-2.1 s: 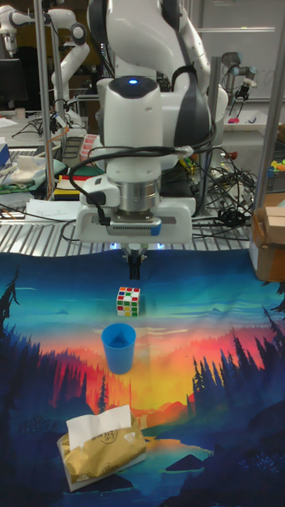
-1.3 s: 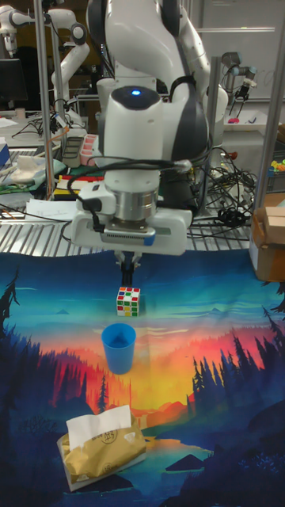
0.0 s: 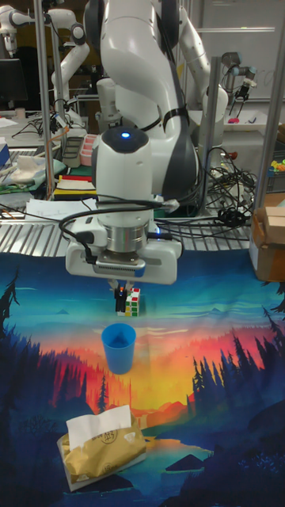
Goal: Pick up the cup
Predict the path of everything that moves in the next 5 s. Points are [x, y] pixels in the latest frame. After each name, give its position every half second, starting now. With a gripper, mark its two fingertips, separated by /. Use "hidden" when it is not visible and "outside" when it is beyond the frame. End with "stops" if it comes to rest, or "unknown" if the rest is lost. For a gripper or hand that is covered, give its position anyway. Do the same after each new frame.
robot gripper: [118, 312]/[122, 312] [118, 312]/[122, 313] [118, 312]/[122, 313] [118, 312]/[123, 312] [117, 311]/[124, 312] [110, 309]/[131, 313] [104, 307]/[138, 314] [98, 307]/[142, 315] [96, 310]/[140, 316] [95, 313]/[139, 318] [95, 318]/[139, 323]

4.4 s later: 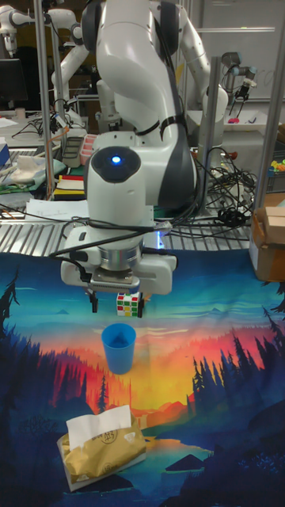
robot gripper: [95, 312]/[139, 317] [95, 317]/[139, 322] [96, 322]/[139, 326] [95, 327]/[138, 330] [95, 331]/[138, 334] [96, 334]/[139, 338] [98, 337]/[140, 341] [98, 339]/[140, 342] [98, 341]/[140, 344] [100, 341]/[139, 345] [103, 342]/[136, 344]

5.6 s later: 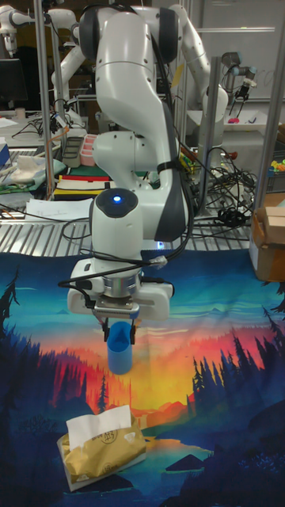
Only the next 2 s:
blue plastic cup: [120, 348] [125, 338] [130, 331] [136, 325] [142, 319]
robot gripper: [106, 342]/[133, 344] [112, 331]/[138, 335] [117, 323]/[143, 327] [123, 317]/[149, 321] [129, 311]/[156, 314]

